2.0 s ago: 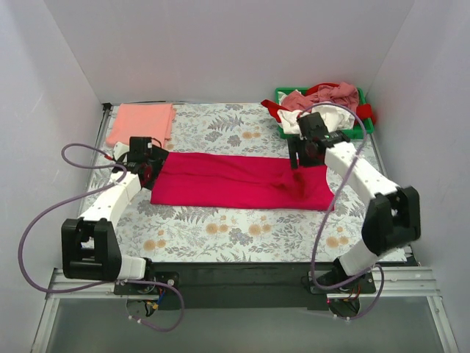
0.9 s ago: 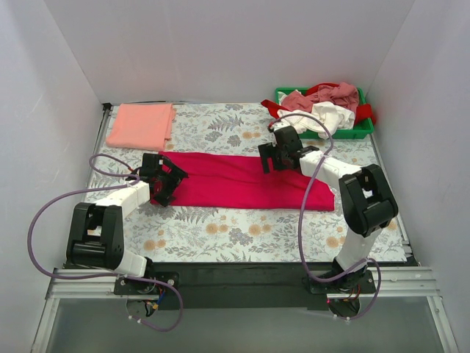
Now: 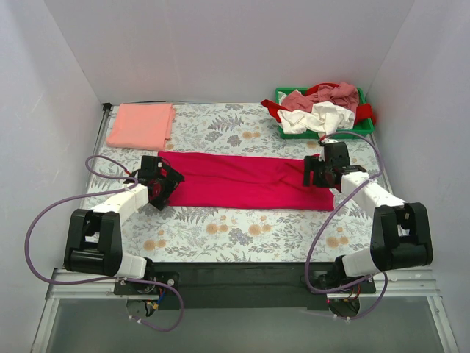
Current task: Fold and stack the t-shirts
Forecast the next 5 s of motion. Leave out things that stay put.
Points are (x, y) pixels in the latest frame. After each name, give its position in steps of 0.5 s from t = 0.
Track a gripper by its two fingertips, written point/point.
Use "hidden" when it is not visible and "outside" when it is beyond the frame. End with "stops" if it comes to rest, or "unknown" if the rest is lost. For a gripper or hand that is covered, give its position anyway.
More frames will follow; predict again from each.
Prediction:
crimson t-shirt: (242, 182) (242, 182) (242, 182) (242, 182) (241, 182) (223, 189) (223, 194) (233, 193) (234, 193) (234, 192) (235, 184)
robot's left gripper: (169, 201)/(182, 181) (168, 201)/(182, 181) (169, 201)/(182, 181) (168, 199)/(182, 179) (182, 183)/(196, 164) (184, 215)/(199, 196) (218, 232)/(233, 215) (244, 232)/(264, 223) (201, 231)/(225, 219) (194, 234)/(218, 222) (189, 232)/(212, 219)
robot's right gripper: (303, 182)/(323, 183) (308, 182)/(308, 182) (305, 167)/(309, 167) (302, 159)/(325, 160) (281, 175)/(298, 178) (244, 163)/(261, 161) (217, 142)/(233, 138) (225, 136)/(242, 134) (239, 125)/(261, 121) (236, 174)/(256, 169) (236, 154)/(255, 149)

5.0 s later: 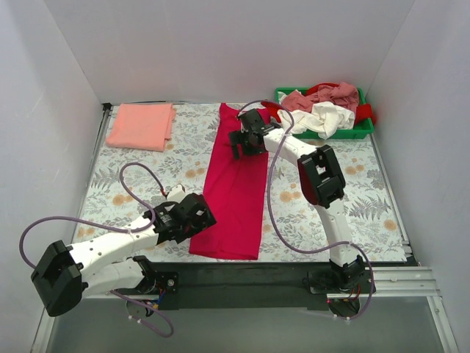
crimson t-shirt: (235, 185) (238, 172) (238, 172) (238, 173) (239, 176) (239, 177) (239, 177) (239, 164) (239, 154) (239, 149) (239, 146)
robot's left gripper: (190, 233)/(213, 220) (193, 233)/(210, 223) (204, 234)/(206, 233) (204, 238)/(206, 238) (207, 243)/(208, 242) (207, 244)/(208, 244) (208, 239)/(209, 239) (217, 203)/(218, 203) (221, 169)/(223, 168) (216, 147)/(217, 147) (215, 147)/(216, 146)
robot's right gripper: (236, 158)/(256, 153) (236, 148)/(254, 142) (236, 143)/(257, 136) (265, 214)/(284, 210) (263, 240)/(277, 238) (268, 242)/(271, 241) (269, 237)/(269, 237) (261, 200)/(261, 200) (260, 167)/(260, 167) (258, 148)/(258, 148) (259, 143)/(259, 143)

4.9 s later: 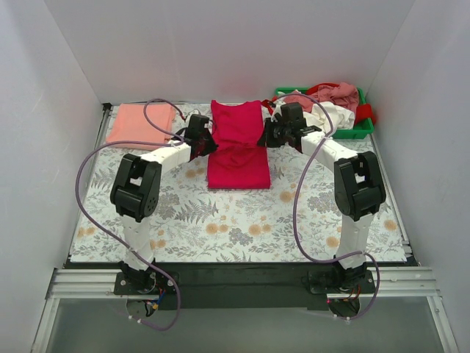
crimson t-shirt: (239, 146) (239, 146) (239, 146) (239, 146) (239, 146) (235, 171) (237, 196) (237, 192) (237, 190) (238, 191) (238, 185)
robot's left gripper: (214, 148)/(215, 147) (206, 150)/(225, 140) (199, 164)/(218, 152) (207, 185)/(218, 176) (214, 182)/(215, 182) (208, 209)/(209, 208) (208, 243)/(210, 243) (209, 224)/(210, 223) (208, 213)/(209, 212) (207, 208)/(209, 207) (208, 179)/(210, 178)
robot's right gripper: (258, 143)/(258, 143) (258, 137)/(263, 137) (256, 162)/(266, 161) (260, 181)/(270, 181) (265, 184)/(266, 184) (268, 209)/(268, 209) (269, 244)/(269, 244) (270, 221)/(270, 221) (270, 215)/(270, 215) (272, 209)/(272, 209) (274, 182)/(274, 182)

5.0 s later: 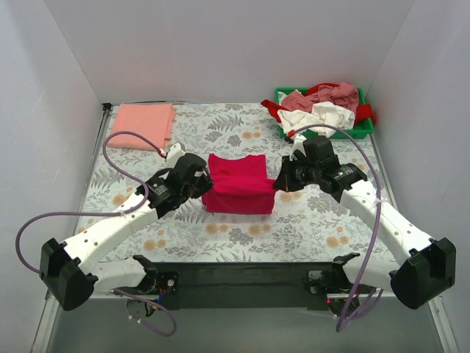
crimson t-shirt: (238, 185) (237, 180) (236, 175) (234, 171) (234, 170) (234, 170) (236, 170) (230, 166) (200, 148) (176, 131) (173, 128)
robot's left gripper: (210, 182)/(211, 181) (207, 159)/(209, 158) (206, 151)/(207, 150) (197, 152)/(213, 139) (201, 162)/(219, 150) (200, 173)/(217, 164) (215, 168)/(220, 167) (207, 156)/(209, 157) (176, 135)/(178, 136) (159, 111)/(161, 112) (159, 106)/(161, 107)
robot's right gripper: (274, 185)/(274, 185) (270, 162)/(270, 162) (266, 153)/(266, 153) (260, 141)/(274, 142) (254, 164)/(269, 163) (268, 180)/(284, 176) (295, 181)/(318, 179) (306, 184)/(330, 184) (307, 188)/(332, 189) (306, 194)/(330, 195) (305, 196)/(330, 196)

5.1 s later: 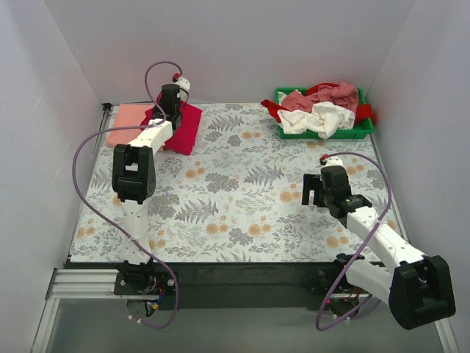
crimson t-shirt: (173, 128) (162, 122) (159, 121) (156, 119) (154, 116) (148, 116) (145, 119) (143, 121) (140, 121) stops
robot's left gripper: (159, 106)/(161, 107) (156, 96)/(158, 97) (150, 95)/(153, 96) (149, 92)/(151, 93) (145, 89)/(147, 90) (137, 92)/(139, 93) (125, 104)/(128, 105) (111, 109)/(129, 109) (113, 113)/(133, 107) (159, 113)/(182, 101) (179, 189)/(201, 177)

